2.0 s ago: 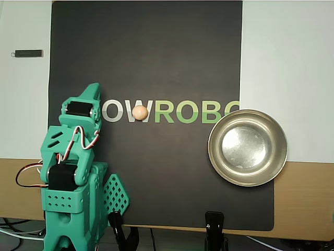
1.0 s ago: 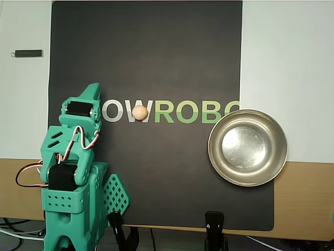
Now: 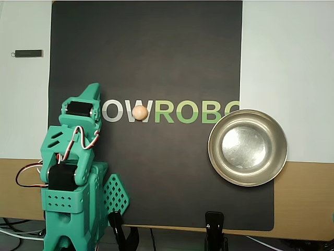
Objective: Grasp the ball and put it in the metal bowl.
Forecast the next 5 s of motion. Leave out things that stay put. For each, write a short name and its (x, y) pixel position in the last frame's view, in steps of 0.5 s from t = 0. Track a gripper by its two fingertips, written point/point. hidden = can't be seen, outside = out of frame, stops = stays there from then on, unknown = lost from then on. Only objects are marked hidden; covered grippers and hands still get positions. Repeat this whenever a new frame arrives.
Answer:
teal robot gripper: (98, 87)/(95, 84) (98, 87)/(95, 84) (98, 87)/(95, 84) (98, 87)/(95, 84) (98, 87)/(95, 84) (99, 88)/(97, 85) (99, 80)/(97, 76) (104, 91)/(102, 87) (116, 102)/(114, 99) (126, 109)/(124, 106) (128, 112)/(128, 108)

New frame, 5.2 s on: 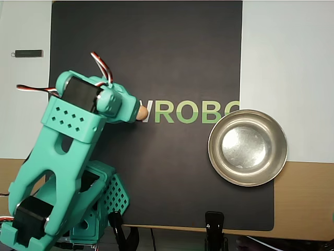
teal robot gripper: (129, 112)/(128, 108) (131, 114)/(132, 103) (135, 116)/(137, 102) (138, 117)/(139, 104) (139, 118)/(140, 104) (140, 119)/(141, 105) (141, 120)/(142, 106) (142, 121)/(143, 106) (142, 121)/(143, 106) (141, 121)/(142, 105) (141, 120)/(142, 103)

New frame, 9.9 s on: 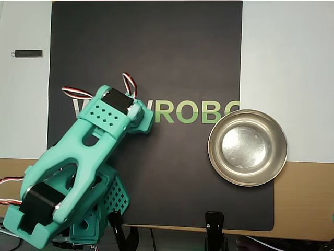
teal robot gripper: (140, 126)/(141, 107) (142, 125)/(143, 109) (145, 124)/(145, 111) (150, 126)/(151, 113) (155, 127)/(156, 114) (158, 131)/(161, 118) (169, 133)/(170, 120) (186, 132)/(183, 119) (208, 145)/(207, 132) (233, 153)/(233, 140) (245, 151)/(245, 138)

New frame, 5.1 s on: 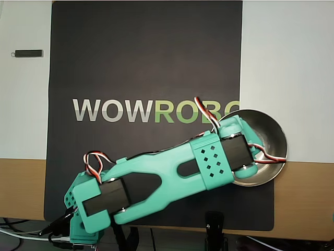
teal robot gripper: (247, 150)/(247, 137) (248, 150)/(248, 137) (248, 150)/(248, 137) (248, 150)/(248, 137) (248, 150)/(248, 137) (248, 150)/(248, 137) (250, 150)/(249, 136) (252, 149)/(251, 132) (252, 149)/(250, 130) stops

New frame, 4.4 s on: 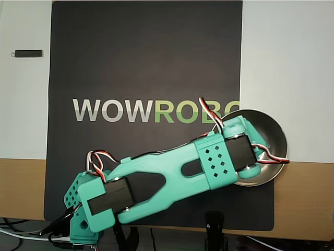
teal robot gripper: (252, 149)/(250, 130) (252, 149)/(250, 130) (251, 149)/(249, 130) (250, 149)/(248, 129) (247, 147)/(245, 128) (244, 146)/(241, 126) (237, 139)/(233, 120) (201, 109)/(193, 91) (157, 82)/(147, 66) (116, 66)/(106, 51) (81, 58)/(72, 44)

